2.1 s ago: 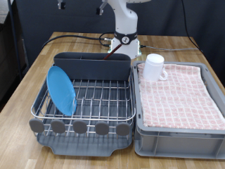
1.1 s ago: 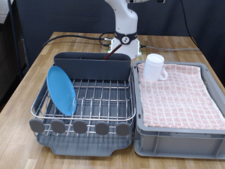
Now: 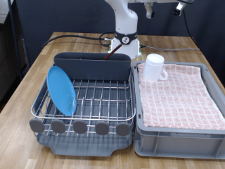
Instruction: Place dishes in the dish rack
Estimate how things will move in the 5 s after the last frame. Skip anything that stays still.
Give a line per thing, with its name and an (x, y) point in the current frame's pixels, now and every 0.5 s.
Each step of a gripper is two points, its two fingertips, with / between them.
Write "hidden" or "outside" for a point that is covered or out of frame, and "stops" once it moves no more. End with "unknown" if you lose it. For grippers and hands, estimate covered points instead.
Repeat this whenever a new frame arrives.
gripper: (151, 18)/(173, 16) (161, 22)/(179, 19) (167, 22)/(183, 18) (171, 27)/(184, 22) (175, 36)/(186, 30) (178, 52)/(189, 44) (176, 62)/(186, 54) (168, 67)/(178, 58) (163, 71)/(173, 63) (162, 75)/(171, 66) (159, 78)/(170, 69)

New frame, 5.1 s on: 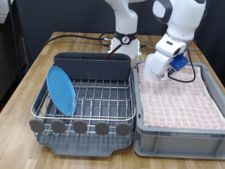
white mug: (154, 68) (154, 68) (158, 60) (161, 52) (161, 46) (160, 46) (157, 53) (153, 63) (148, 72) (144, 81) (140, 89)
gripper: (159, 78)/(170, 69) (162, 75)/(164, 73) (164, 71)/(165, 71) (169, 59)/(170, 58) (170, 52)/(171, 51) (169, 53)/(171, 53) (161, 58)/(163, 58) (156, 71)/(158, 71) (155, 81)/(157, 81) (148, 86)/(150, 86) (145, 95)/(148, 95)

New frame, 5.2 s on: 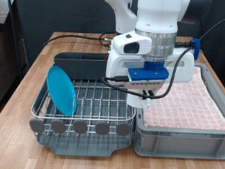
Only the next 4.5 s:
white mug: (139, 92) (135, 105) (130, 113) (126, 120) (123, 124) (122, 134) (122, 137) stops
gripper: (144, 99)/(147, 99) (140, 111)/(143, 111) (134, 119)/(137, 119) (130, 125)/(133, 125) (126, 130)/(129, 130) (121, 132)/(131, 132) (116, 127)/(142, 124) (120, 111)/(150, 107) (129, 92)/(161, 87) (140, 73)/(172, 70)

